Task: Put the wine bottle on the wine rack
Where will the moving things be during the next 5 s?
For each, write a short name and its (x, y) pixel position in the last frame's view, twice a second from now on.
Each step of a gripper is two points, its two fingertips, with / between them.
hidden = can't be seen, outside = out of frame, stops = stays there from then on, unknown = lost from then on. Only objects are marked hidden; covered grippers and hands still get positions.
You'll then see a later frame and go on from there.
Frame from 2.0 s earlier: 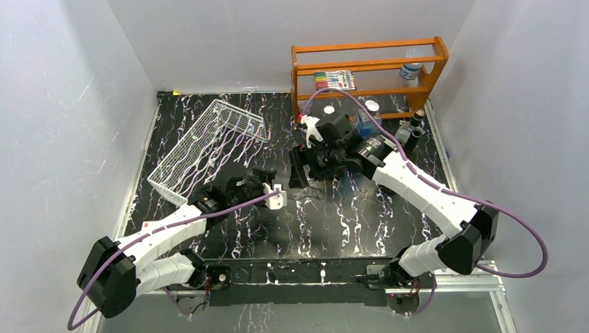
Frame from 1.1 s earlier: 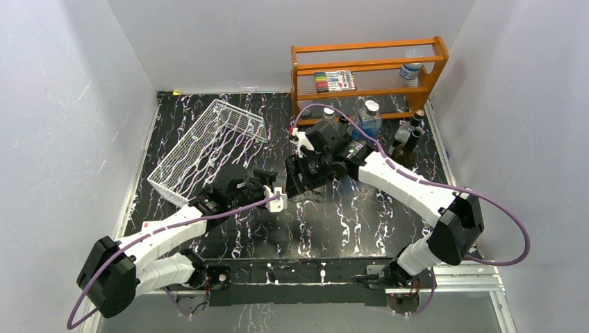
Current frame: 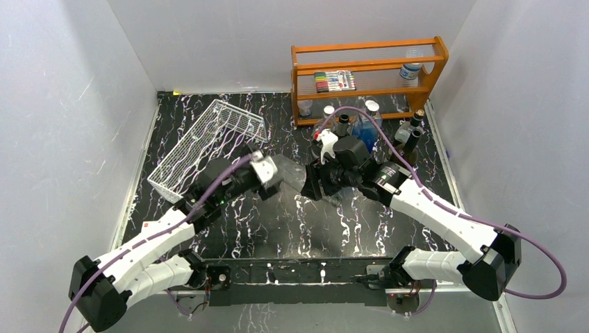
clear glass bottle: (297, 178) (281, 190) (260, 206) (241, 207) (231, 205) (218, 203) (207, 200) (202, 200) (198, 200) stops
robot's left gripper: (267, 150)/(283, 177) (249, 119)/(278, 135) (240, 128)/(269, 137) (231, 132)/(262, 140) (230, 131)/(261, 139) (229, 128)/(260, 135) (231, 128)/(261, 136) stops
robot's right gripper: (302, 192)/(315, 183) (292, 204)/(303, 195) (270, 219)/(280, 210) (250, 219)/(259, 209) (240, 216)/(249, 207) (220, 213)/(230, 204) (208, 207)/(219, 199) (202, 204)/(214, 197) (201, 206)/(213, 200) (197, 206)/(213, 199) (209, 212)/(226, 204)

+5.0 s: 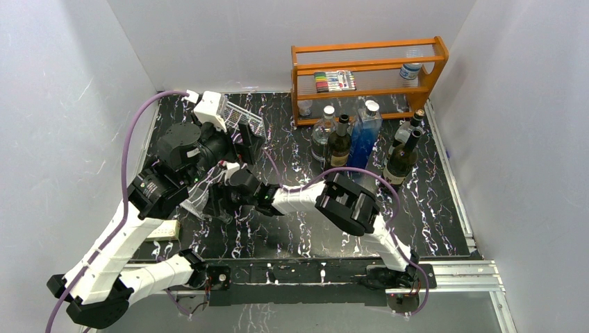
robot's left gripper: (234, 130)/(265, 137) (234, 131)/(264, 138) (234, 131)/(264, 138) (234, 131)/(264, 138) (232, 131)/(263, 138) (226, 131)/(257, 138) (236, 139)/(265, 146) (256, 156)/(282, 159) (263, 153)/(288, 157) (261, 154)/(286, 159) (262, 161)/(286, 167)
robot's right gripper: (204, 209)/(221, 202) (220, 220)/(233, 212) (221, 220)/(226, 216) (217, 217)/(222, 214) (219, 220)/(232, 212) (243, 193)/(260, 184) (319, 144)/(343, 142) (340, 127)/(363, 128) (335, 126)/(354, 125) (338, 123)/(351, 122) (336, 129)/(346, 127)

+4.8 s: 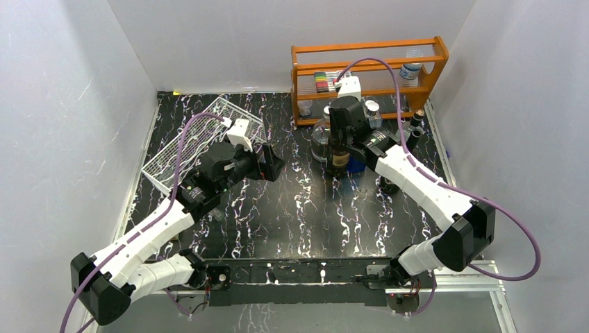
dark wine bottle with brown label: (339, 149) (328, 169) (318, 187) (309, 191) (299, 196) (297, 195) (288, 184) (280, 180) (277, 189) (275, 193) (276, 195)
robot's left gripper: (260, 156)/(285, 161) (270, 168)/(292, 177) (287, 187)/(302, 202) (295, 188)/(305, 207) (301, 191)/(310, 210) (300, 191)/(306, 210) (283, 162)/(291, 184) (273, 171)/(275, 192) (273, 174)/(273, 195) stops
robot's right gripper: (338, 122)/(348, 121) (334, 137)/(344, 135) (323, 158)/(332, 154) (315, 164)/(322, 161) (313, 164)/(319, 160) (314, 165)/(320, 161) (324, 157)/(341, 145) (313, 165)/(330, 153) (296, 196)/(310, 181) (295, 211)/(309, 195) (295, 217)/(307, 202)

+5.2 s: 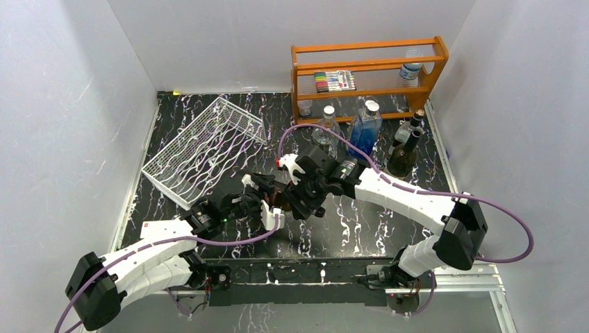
dark wine bottle with brown label: (276, 196) (280, 194) (284, 192) (289, 192) (274, 194) (260, 196) (246, 196) (232, 191) (218, 180) (212, 178) (210, 177)
robot's left gripper: (274, 178)/(273, 199) (273, 179)/(272, 200) (274, 171)/(275, 199) (264, 166)/(273, 196) (239, 127)/(267, 148) (232, 132)/(264, 143) (222, 127)/(253, 135) (214, 126)/(244, 128) (210, 120)/(242, 120) (201, 123)/(233, 122) (202, 124)/(234, 124)
robot's right gripper: (294, 217)/(306, 203) (296, 215)/(302, 208) (300, 213)/(306, 206) (313, 219)/(319, 212) (292, 217)/(298, 211) (278, 222)/(284, 216) (269, 220)/(275, 215) (259, 219)/(265, 213) (241, 208)/(247, 203) (229, 201)/(236, 197) (225, 200)/(231, 197)

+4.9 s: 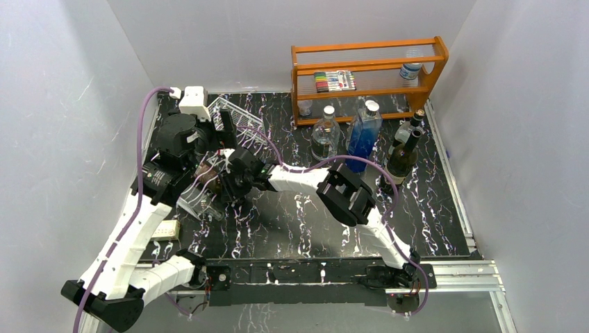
blue square bottle: (364, 141) (364, 141) (364, 141) (364, 141) (364, 141) (364, 141) (364, 141) (364, 141) (363, 142) (360, 154) (343, 171)
robot's left gripper: (202, 125)/(234, 125) (203, 125)/(235, 126) (202, 127)/(234, 127) (194, 127)/(227, 128) (209, 137)/(239, 141) (226, 150)/(253, 156) (226, 150)/(253, 155) (226, 151)/(253, 156) (228, 152)/(254, 157) (246, 156)/(267, 167) (268, 166)/(285, 180)
robot's right gripper: (223, 200)/(230, 196) (216, 199)/(230, 192) (220, 195)/(236, 186) (239, 187)/(256, 179) (283, 149)/(304, 146) (342, 124)/(368, 125) (361, 115)/(391, 116) (360, 118)/(388, 116) (359, 125)/(380, 122) (358, 141)/(379, 139) (348, 157)/(365, 157)

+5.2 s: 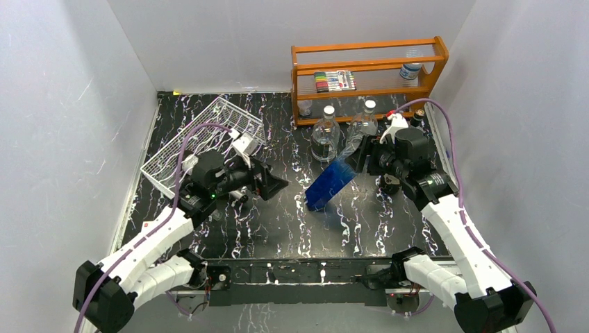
blue square bottle: (335, 178) (333, 184) (331, 188) (327, 190) (325, 189) (321, 183) (316, 168) (315, 168) (316, 172) stops
robot's left gripper: (271, 167)/(288, 182) (296, 176)/(310, 196) (320, 183)/(328, 205) (325, 185)/(333, 206) (326, 189)/(332, 203) (311, 171)/(317, 188) (301, 153)/(304, 171) (309, 154)/(307, 170) (313, 157)/(309, 173) stops
robot's right gripper: (347, 158)/(364, 159) (346, 163)/(363, 164) (345, 167)/(361, 169) (343, 169)/(359, 171) (344, 168)/(359, 170) (349, 157)/(369, 158) (358, 139)/(381, 135) (337, 172)/(356, 167) (331, 187)/(347, 182) (328, 191)/(341, 186) (324, 196)/(339, 190)

